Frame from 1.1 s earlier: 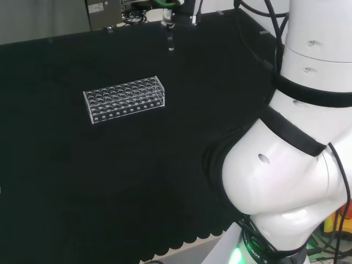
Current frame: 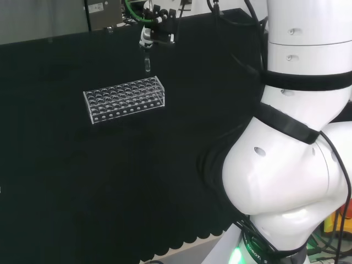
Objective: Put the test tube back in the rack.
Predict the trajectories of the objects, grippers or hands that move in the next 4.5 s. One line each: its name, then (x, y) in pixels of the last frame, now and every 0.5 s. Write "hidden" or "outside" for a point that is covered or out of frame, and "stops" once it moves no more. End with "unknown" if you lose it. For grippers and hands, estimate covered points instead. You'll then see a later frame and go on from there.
clear test tube: (147, 59) (145, 64) (144, 68) (145, 72) (146, 72) (145, 73) (145, 78) (146, 84) (144, 87) (142, 88)
robot's hand: (148, 45) (146, 51) (145, 55) (146, 59) (147, 60) (147, 59) (148, 63) (148, 69) (141, 79) (142, 72)

